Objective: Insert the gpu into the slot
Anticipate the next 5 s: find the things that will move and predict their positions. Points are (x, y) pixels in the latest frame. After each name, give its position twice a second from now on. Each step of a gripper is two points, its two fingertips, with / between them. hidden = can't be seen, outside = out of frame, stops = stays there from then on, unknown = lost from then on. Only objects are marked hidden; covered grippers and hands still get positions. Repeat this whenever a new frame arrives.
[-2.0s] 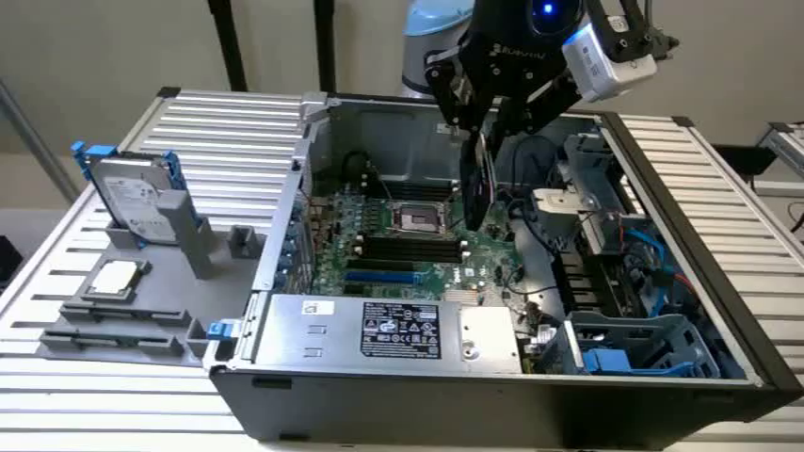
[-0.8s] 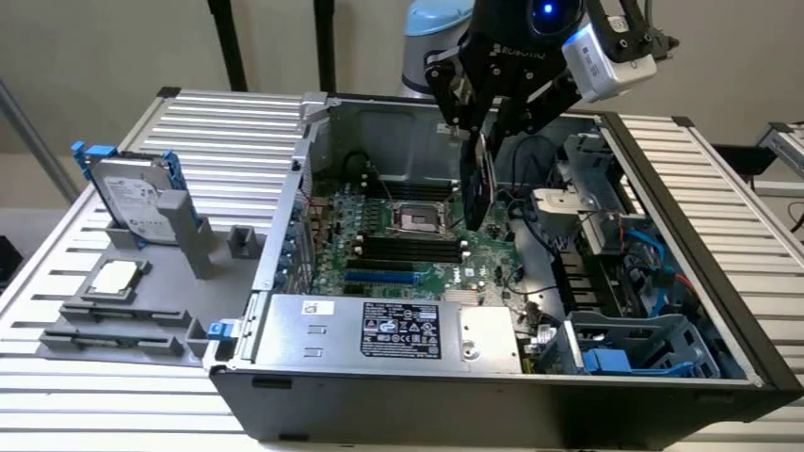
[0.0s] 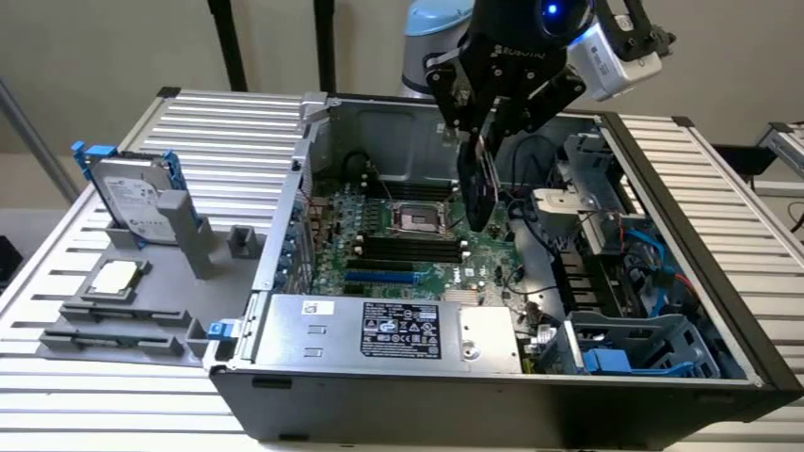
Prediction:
graphics card with black cooler: (476, 162) (474, 162) (472, 162) (470, 162) (467, 163) (465, 164) (463, 165) (461, 168) (460, 171) (459, 175) (458, 178)
gripper: (482, 156)/(466, 156) (481, 157)/(465, 157) (479, 157)/(464, 158) (478, 157)/(463, 159) (477, 158)/(463, 161) (476, 159)/(463, 163) (474, 161)/(462, 166) (473, 164)/(463, 170) (473, 166)/(463, 173) stops

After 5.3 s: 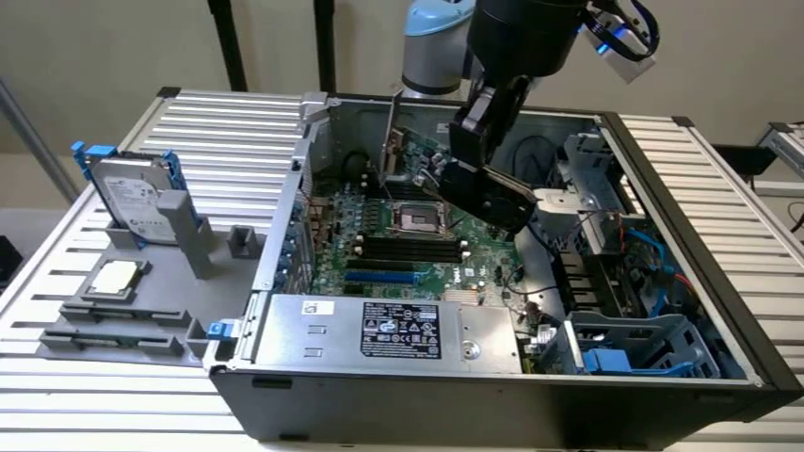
graphics card with black cooler: (457, 180) (457, 180) (457, 180) (456, 180) (456, 181) (454, 184) (450, 189) (446, 195) (440, 200) (432, 206) (420, 211)
gripper: (471, 172)/(465, 180) (471, 172)/(465, 181) (470, 172)/(466, 182) (469, 172)/(466, 182) (469, 172)/(467, 183) (469, 173)/(467, 184) (462, 178)/(461, 189) (458, 184)/(457, 195) (452, 190)/(452, 201) (441, 195)/(441, 207) (428, 201)/(428, 213)

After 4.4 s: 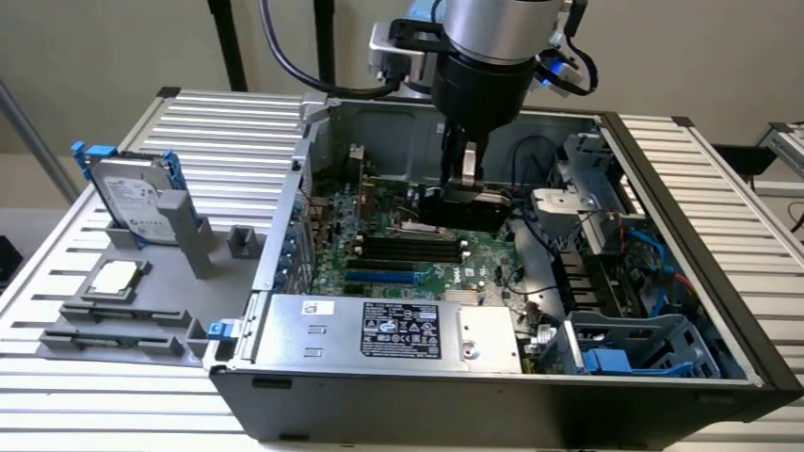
graphics card with black cooler: (435, 205) (422, 210) (411, 215) (400, 220) (390, 226) (384, 229) stops
gripper: (443, 194)/(443, 206) (431, 200)/(431, 211) (420, 206)/(420, 217) (410, 211)/(409, 223) (402, 216)/(401, 228) (397, 220)/(397, 231) stops

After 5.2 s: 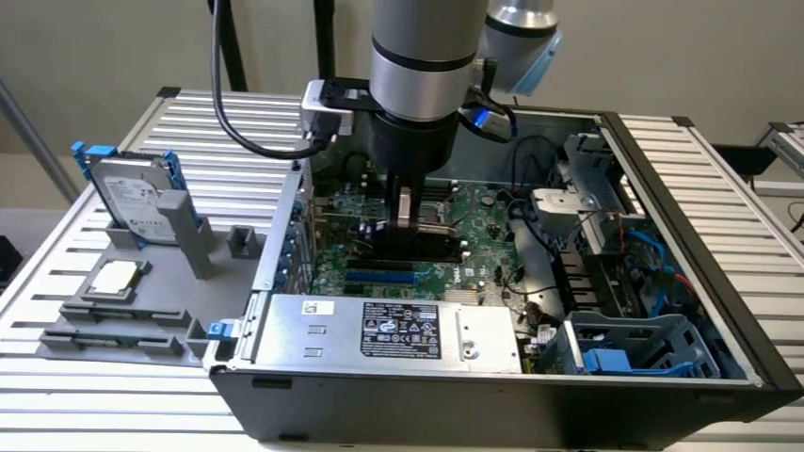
graphics card with black cooler: (384, 236) (383, 240) (380, 243) (378, 246) stops
gripper: (397, 226)/(396, 237) (396, 230)/(396, 242) (394, 234)/(394, 245) (393, 237)/(392, 248) stops

